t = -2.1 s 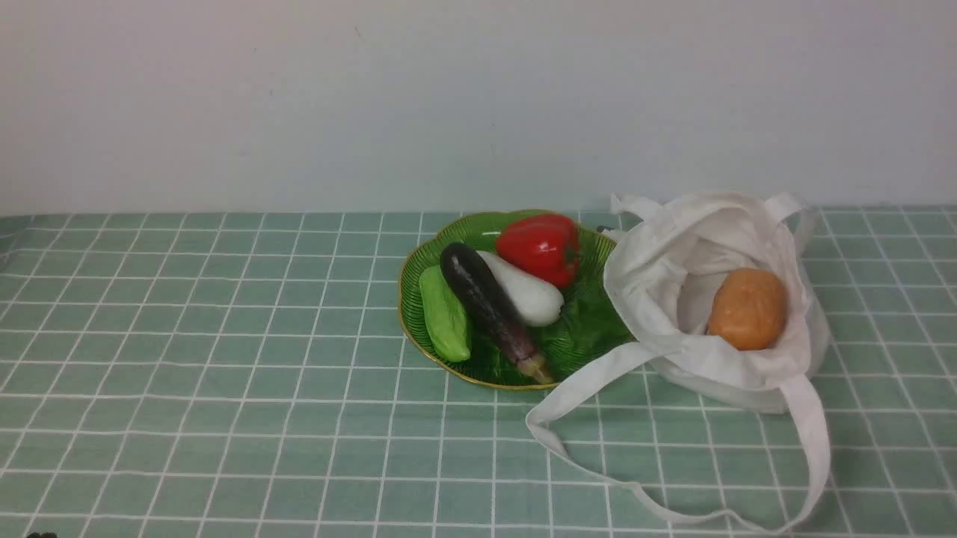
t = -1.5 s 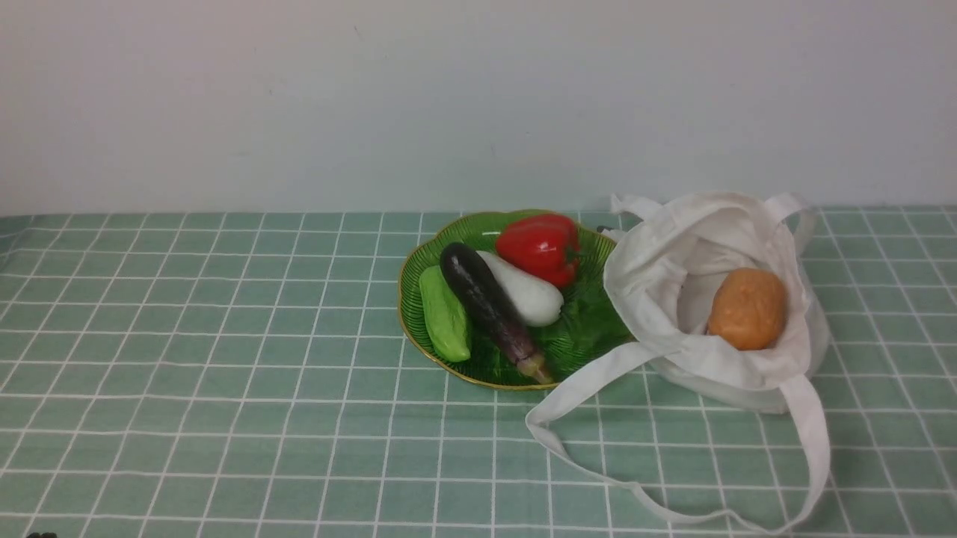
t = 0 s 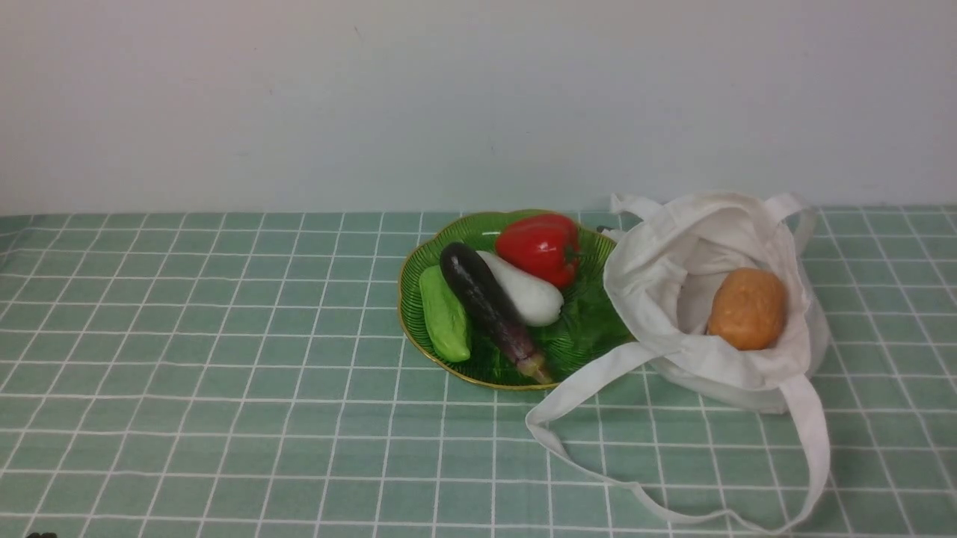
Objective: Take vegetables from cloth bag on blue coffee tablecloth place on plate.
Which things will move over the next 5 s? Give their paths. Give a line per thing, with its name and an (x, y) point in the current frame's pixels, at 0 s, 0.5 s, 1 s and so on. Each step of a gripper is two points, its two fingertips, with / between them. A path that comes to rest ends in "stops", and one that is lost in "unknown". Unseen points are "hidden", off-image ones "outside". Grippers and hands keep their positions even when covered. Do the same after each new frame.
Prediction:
brown potato: (748, 309) (748, 309) (748, 309) (748, 309) (748, 311) (748, 313) (758, 311) (694, 270) (602, 262) (572, 276) (573, 278)
robot's right gripper: outside outside outside (862, 369)/(868, 369) (712, 311)/(770, 313) (729, 304)/(797, 312) (726, 317)/(777, 324) (724, 260)/(780, 269) (555, 275)/(604, 269) (548, 270)/(615, 255) (708, 140)/(767, 110)

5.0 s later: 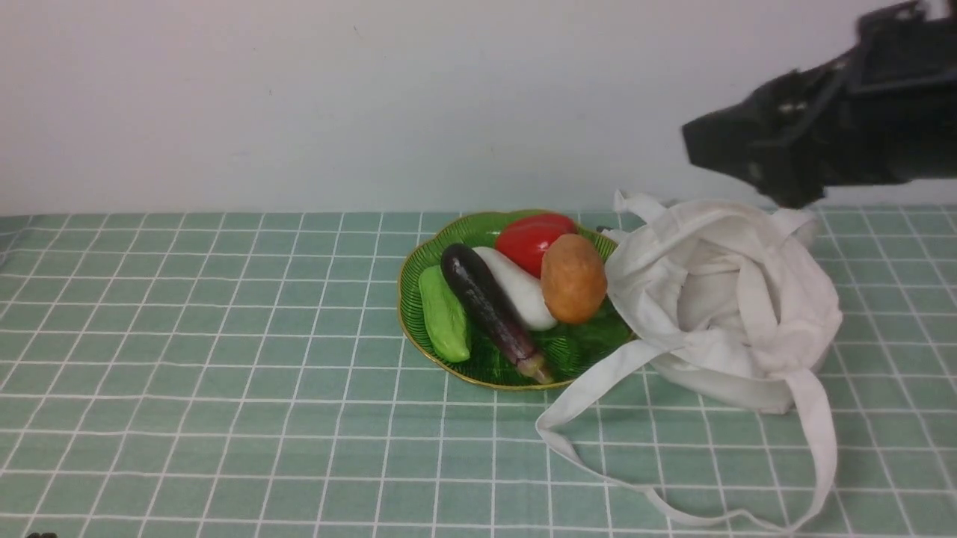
robot's right gripper: (708, 140)/(767, 110) outside outside (944, 463)/(945, 463) outside outside outside outside outside stops

